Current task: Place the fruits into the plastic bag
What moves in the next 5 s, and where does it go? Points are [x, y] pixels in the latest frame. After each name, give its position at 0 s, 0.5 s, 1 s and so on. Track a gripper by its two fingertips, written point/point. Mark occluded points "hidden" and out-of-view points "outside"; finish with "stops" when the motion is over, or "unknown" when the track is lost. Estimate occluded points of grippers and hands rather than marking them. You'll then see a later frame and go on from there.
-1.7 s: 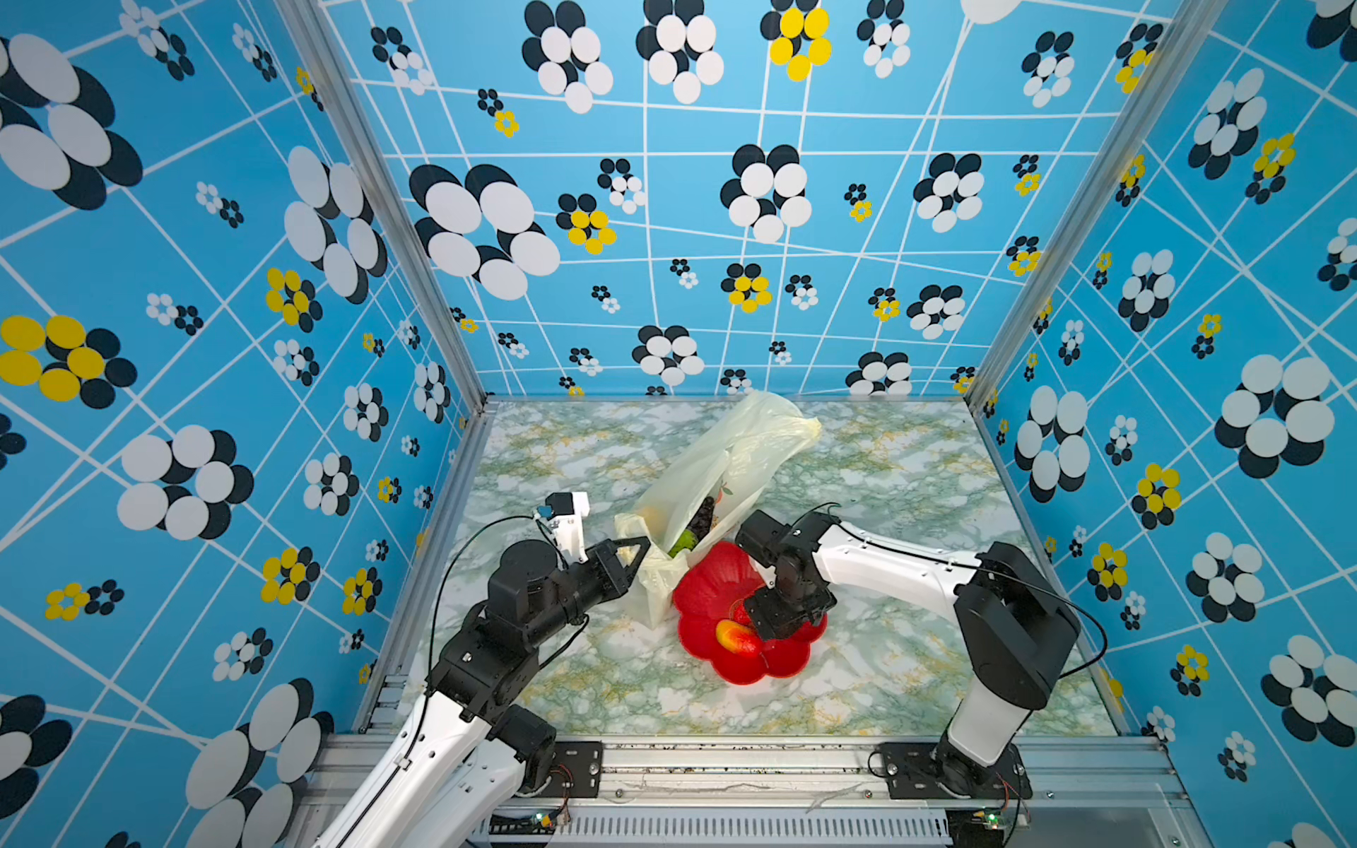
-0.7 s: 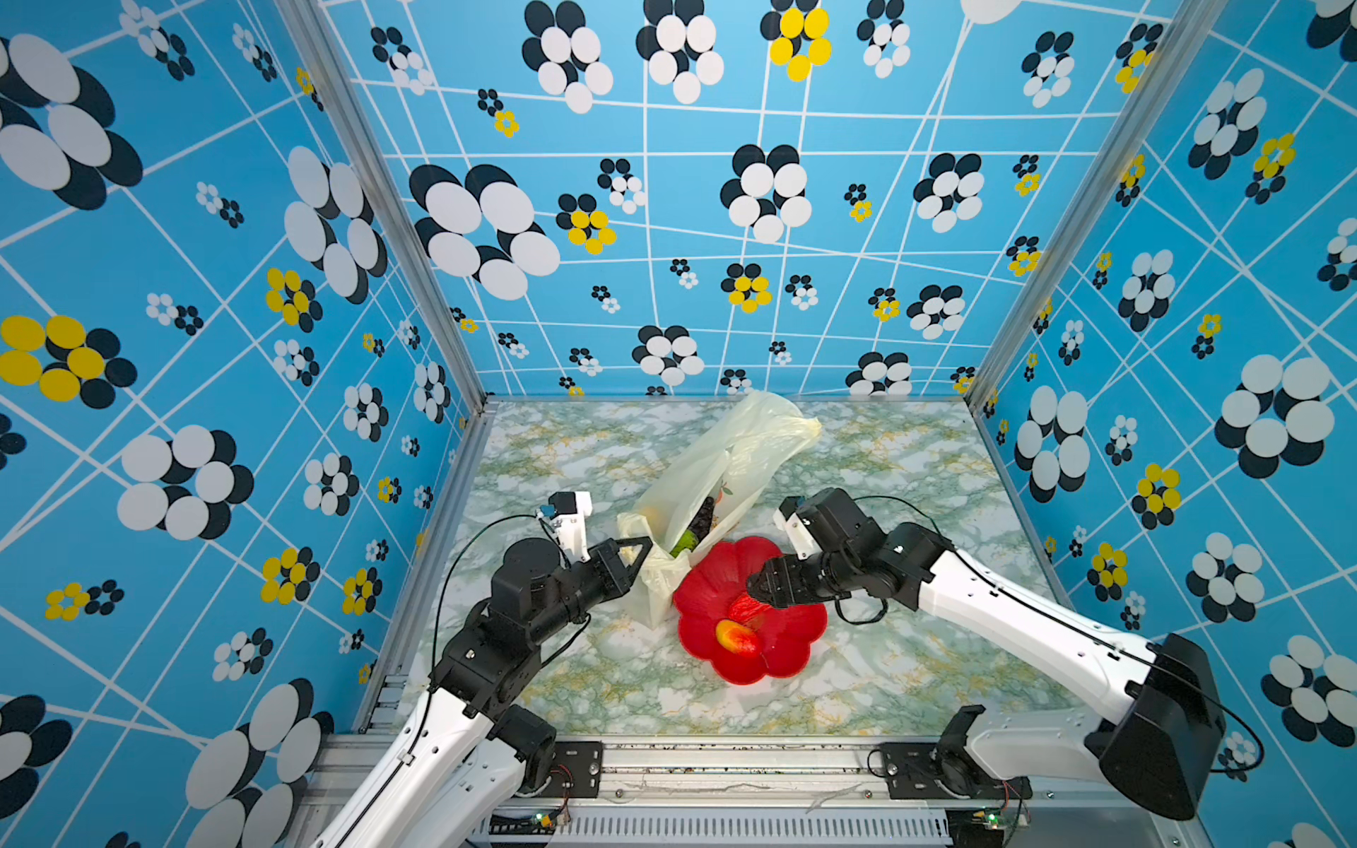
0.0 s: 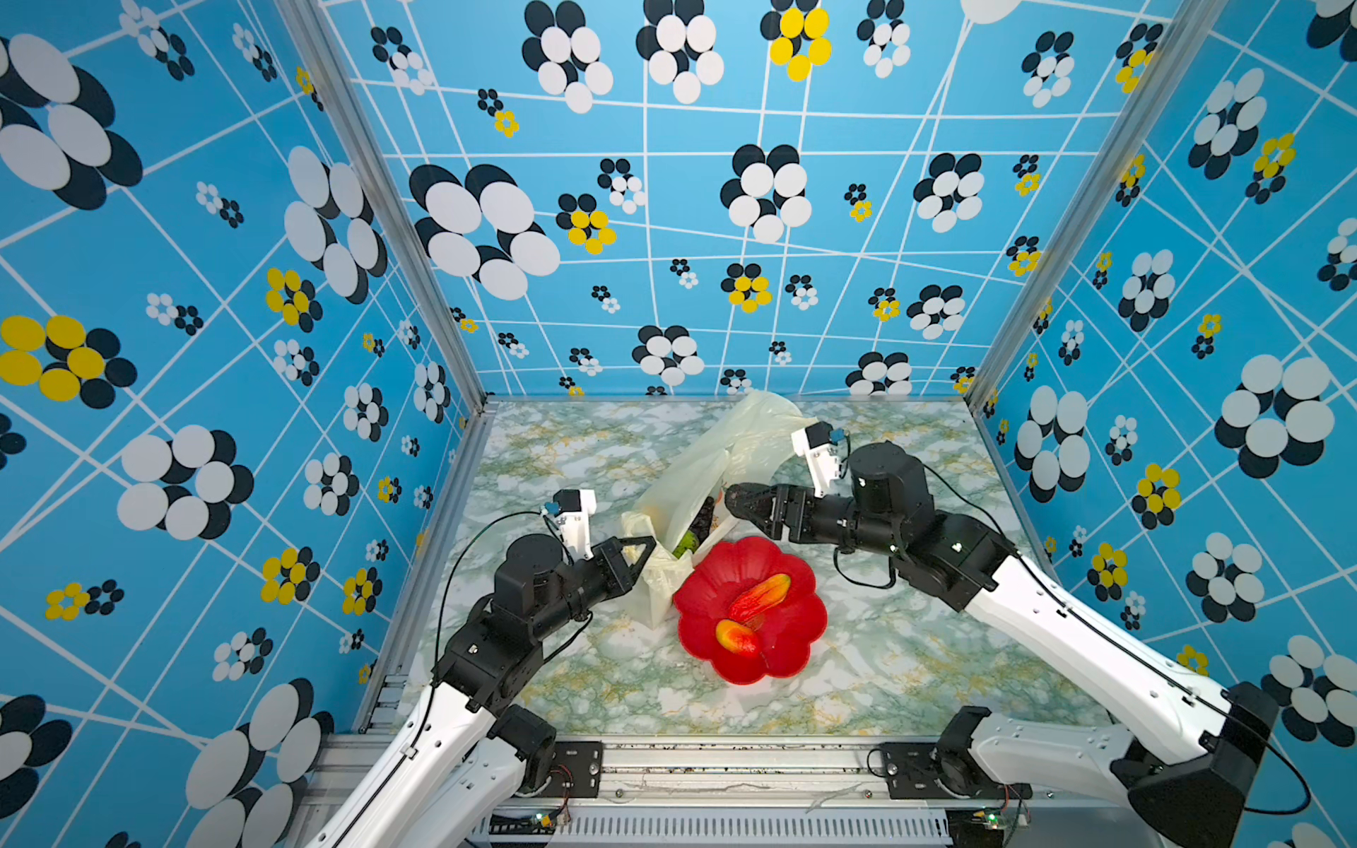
pale yellow plastic bag: [710, 496] [709, 500] [707, 503] [706, 510] [707, 513] [708, 513] [708, 513] [707, 514] [705, 516] [698, 522] [695, 527]
dark avocado: [749, 500] [719, 516] [690, 532] [691, 550] [700, 558] stops
robot's right gripper: [737, 504]/[764, 507] [729, 497]/[767, 485] [676, 531]/[712, 509] [668, 530]/[710, 508] [717, 488]/[759, 472] [796, 471]/[845, 464] [781, 532]/[827, 527] [746, 609]/[793, 601] [719, 617]/[767, 615] [717, 626]/[762, 623] [715, 634]/[755, 626]

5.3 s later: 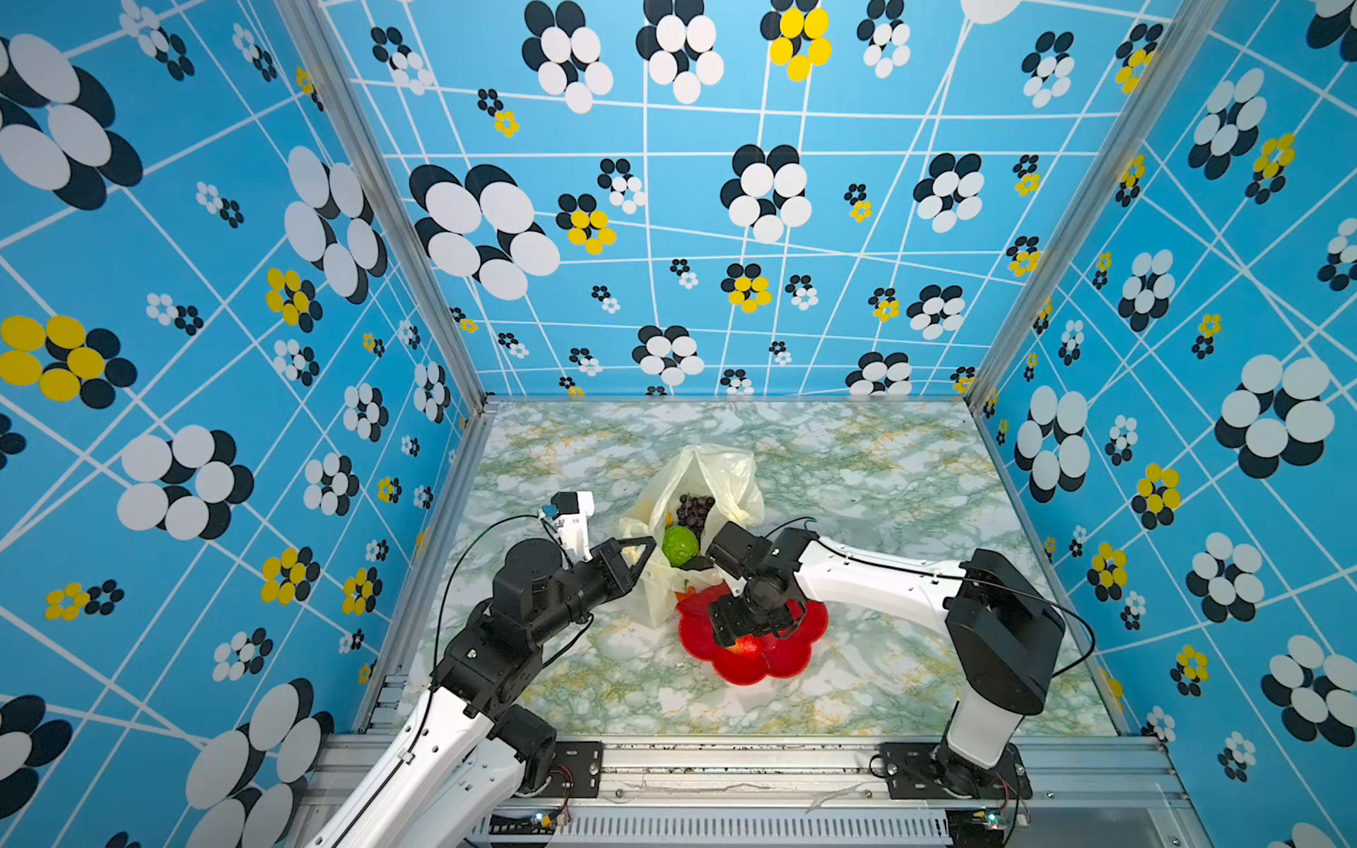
small red-yellow mango: [736, 636] [736, 636] [734, 629] [730, 614] [727, 581] [717, 551] [691, 541] [701, 553] stops
robot's left gripper: [653, 542]/[654, 541] [653, 542]/[654, 541] [653, 541]/[653, 541] [653, 541]/[654, 541] [653, 541]/[654, 541] [675, 548]/[677, 548] [685, 551]/[686, 551] [689, 545]/[690, 545] [688, 532]/[689, 532] [685, 529]/[686, 529] [670, 525]/[670, 525]
robot's right gripper: [717, 642]/[757, 629] [727, 645]/[765, 629] [730, 644]/[759, 630] [727, 630]/[749, 620] [721, 600]/[742, 591] [709, 559]/[729, 557] [676, 536]/[696, 538] [667, 532]/[695, 535] [672, 528]/[700, 531] [683, 526]/[710, 524] [701, 518]/[728, 497]

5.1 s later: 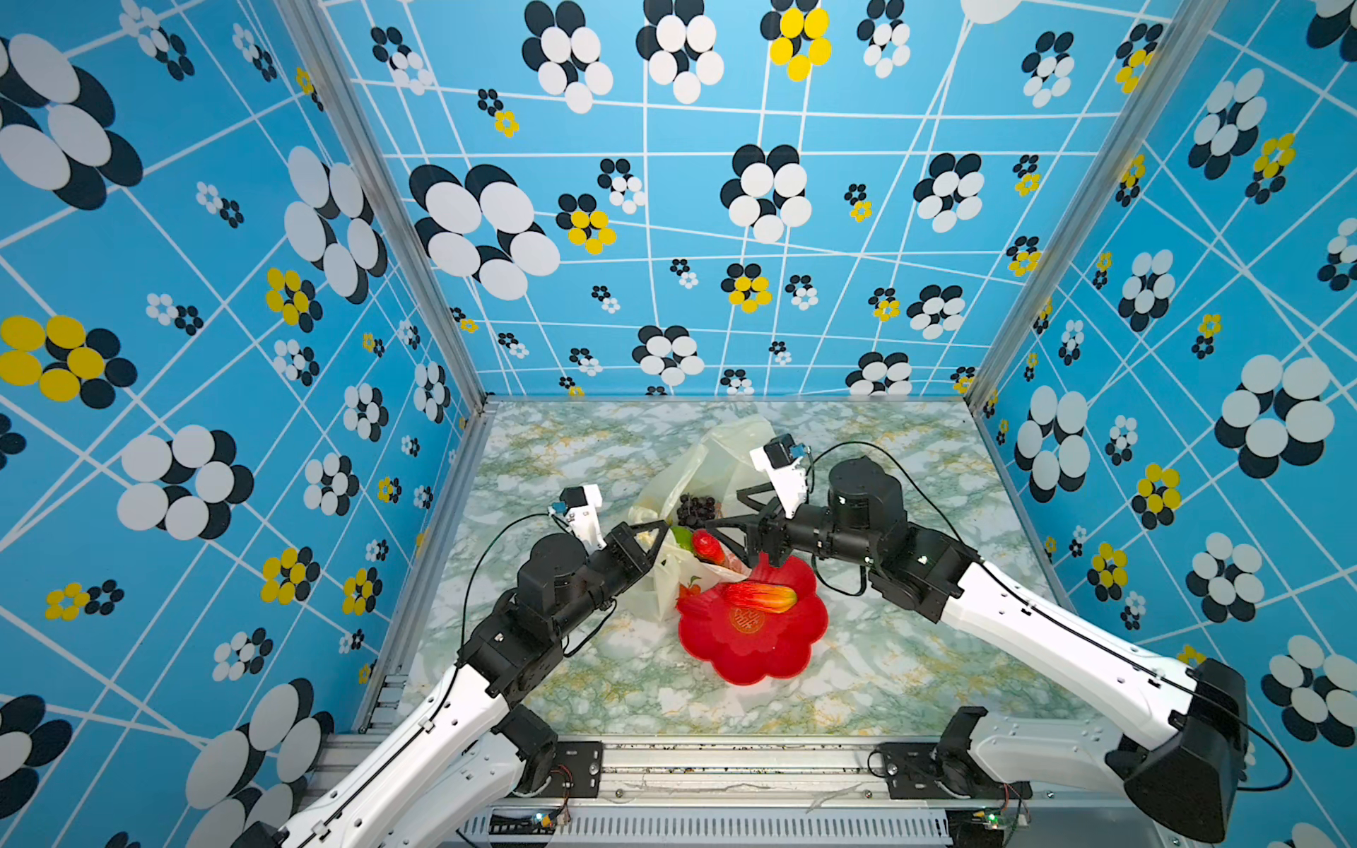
robot's left gripper: [665, 525]/[665, 525] [654, 527]/[654, 526] [643, 524]/[643, 524] stops
robot's right gripper: [708, 525]/[737, 497] [767, 544]/[811, 509] [778, 565]/[826, 532] [767, 581]/[810, 552] [754, 596]/[786, 572] [749, 607]/[781, 583] [750, 613]/[782, 589] [745, 634]/[774, 617] [754, 600]/[785, 583] [750, 609]/[779, 594] [748, 623]/[773, 609]

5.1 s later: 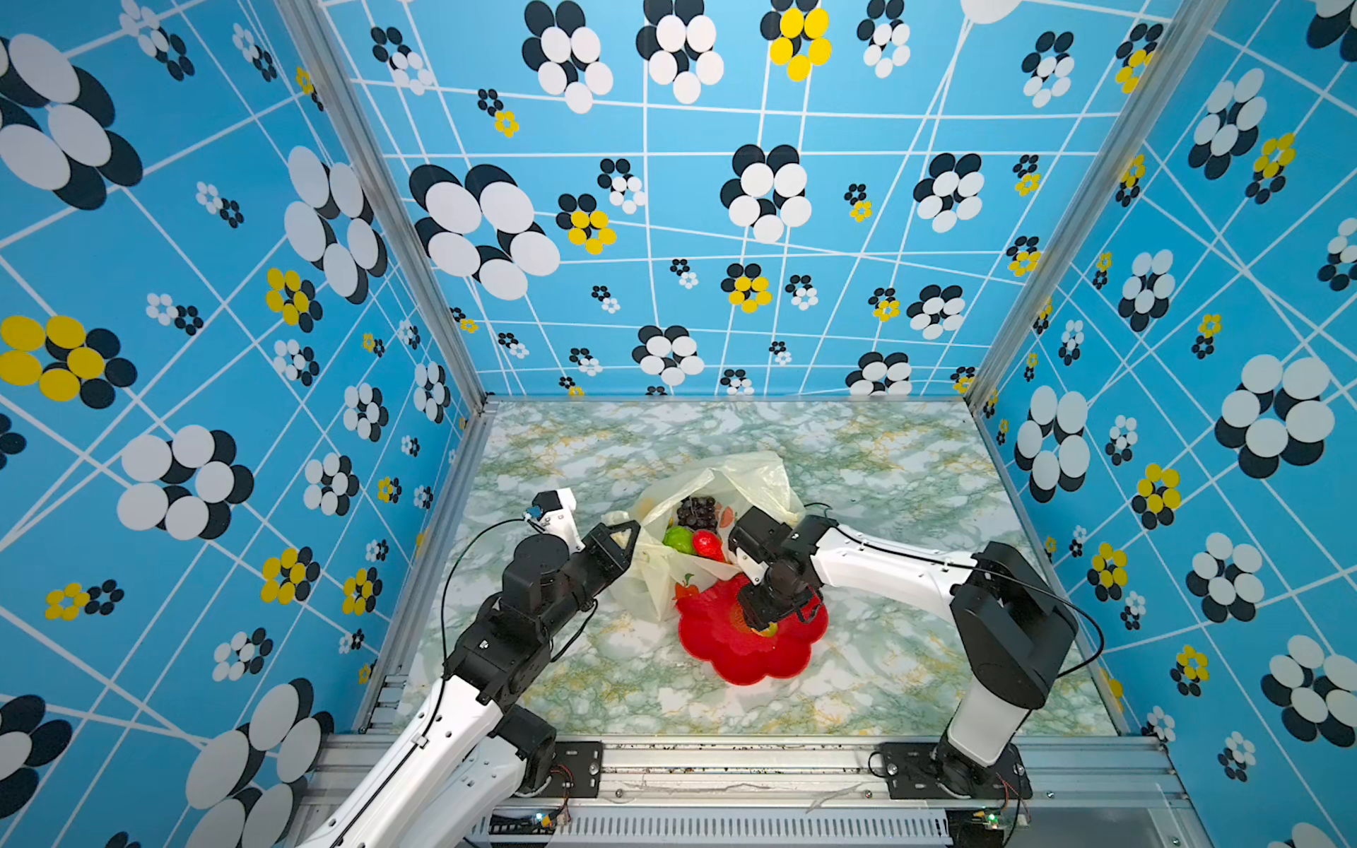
long red-orange mango: [755, 608] [755, 608] [756, 608] [756, 607] [768, 607] [790, 588] [791, 546] [771, 516] [751, 515] [729, 533] [715, 532]
robot's left gripper: [637, 525]/[637, 525] [637, 526]/[637, 525] [638, 526]/[638, 525] [639, 527]/[640, 526] [641, 531]/[641, 530] [641, 531]/[642, 531] [644, 534]/[645, 534] [650, 538]/[650, 538] [662, 541]/[663, 541] [672, 543]/[673, 543] [675, 545]/[675, 545]
robot's right gripper: [748, 623]/[772, 610] [752, 621]/[768, 612] [752, 621]/[766, 614] [750, 618]/[763, 611] [760, 623]/[774, 617] [787, 605]/[801, 600] [804, 558]/[817, 559] [783, 518]/[791, 523] [739, 533]/[744, 540] [726, 545]/[732, 555] [715, 554]/[721, 564]

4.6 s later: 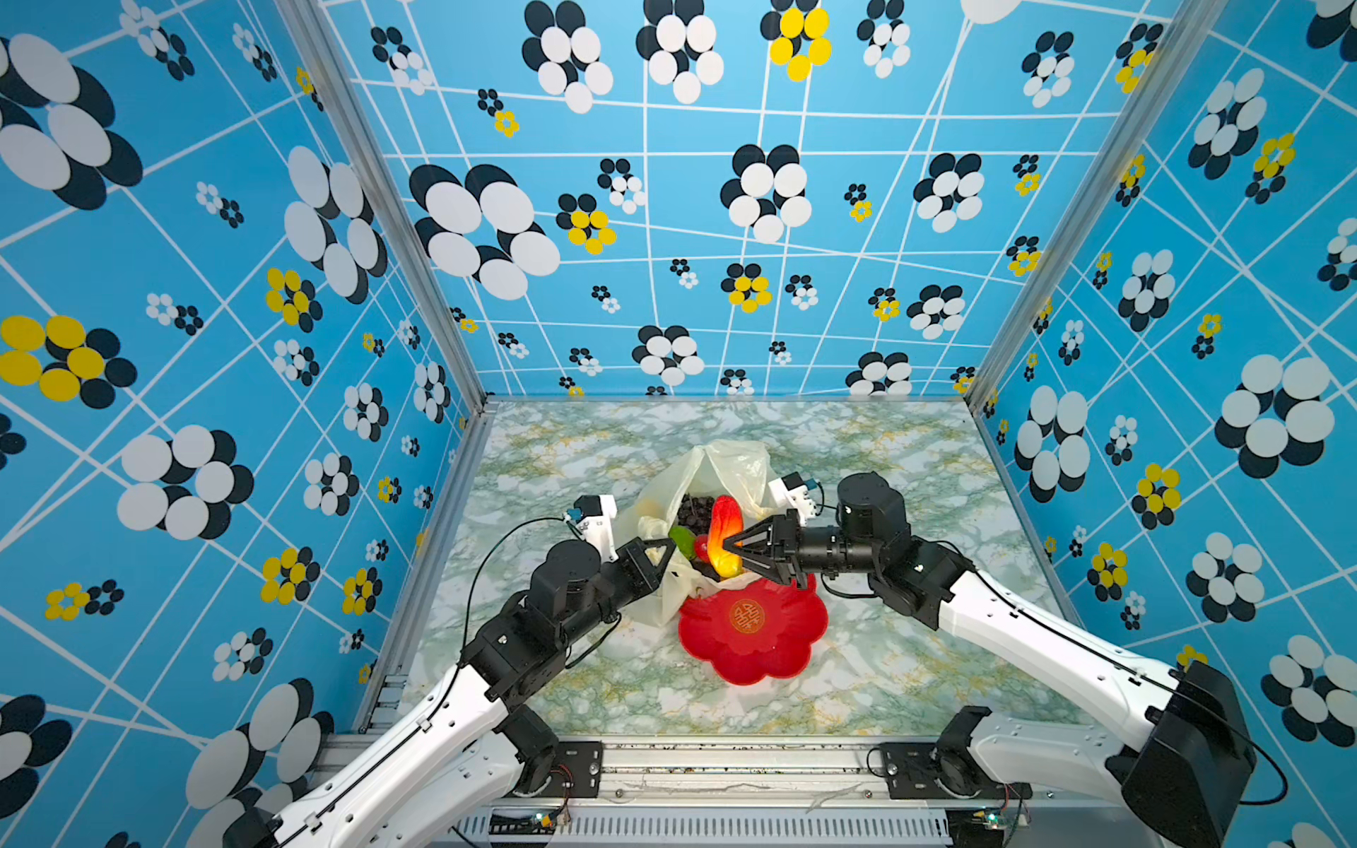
long red-orange mango: [725, 536] [712, 531] [699, 527] [695, 528] [704, 535] stops
robot's right gripper: [724, 545]/[729, 555] [713, 555]/[718, 566] [697, 528]/[704, 539] [681, 517]/[689, 528] [673, 507]/[692, 534] [670, 503]/[695, 537] [677, 505]/[706, 535] [704, 513]/[737, 535] [759, 550]/[803, 557] [780, 548]/[829, 522] [753, 510]/[797, 474]

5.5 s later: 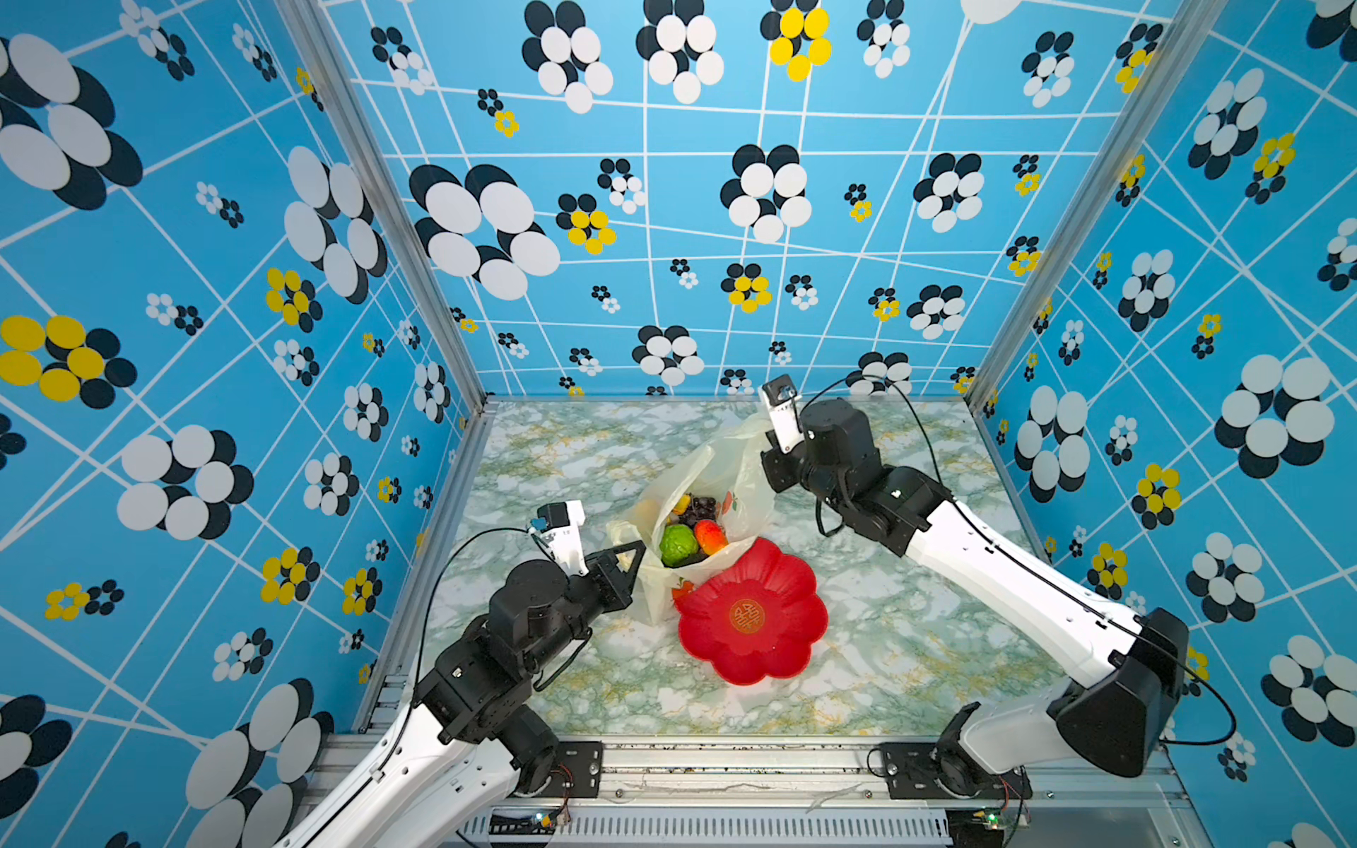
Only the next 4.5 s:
pale yellow plastic bag: [695, 513] [667, 463] [693, 441] [709, 483] [711, 471] [714, 458] [714, 476] stops
long red-orange mango: [710, 536] [672, 482] [700, 457] [710, 486] [710, 478] [710, 470] [701, 487] stops
round green fruit: [676, 543] hidden [685, 454] hidden hidden [712, 483] hidden hidden hidden hidden
robot's left gripper: [641, 545]/[642, 544] [545, 389]/[547, 388] [634, 373]/[635, 372] [703, 421]/[704, 421] [669, 352]/[670, 351] [677, 375]/[688, 369] [638, 386]/[679, 366] [588, 396]/[631, 376] [543, 442]/[595, 428] [525, 482]/[576, 466]
robot's right gripper: [766, 432]/[768, 431] [733, 319]/[735, 318] [759, 319]/[760, 318] [768, 398]/[769, 398] [793, 311]/[795, 311] [793, 351]/[806, 353] [795, 342]/[837, 348] [813, 357]/[859, 362] [852, 408]/[906, 400] [868, 436]/[926, 432]

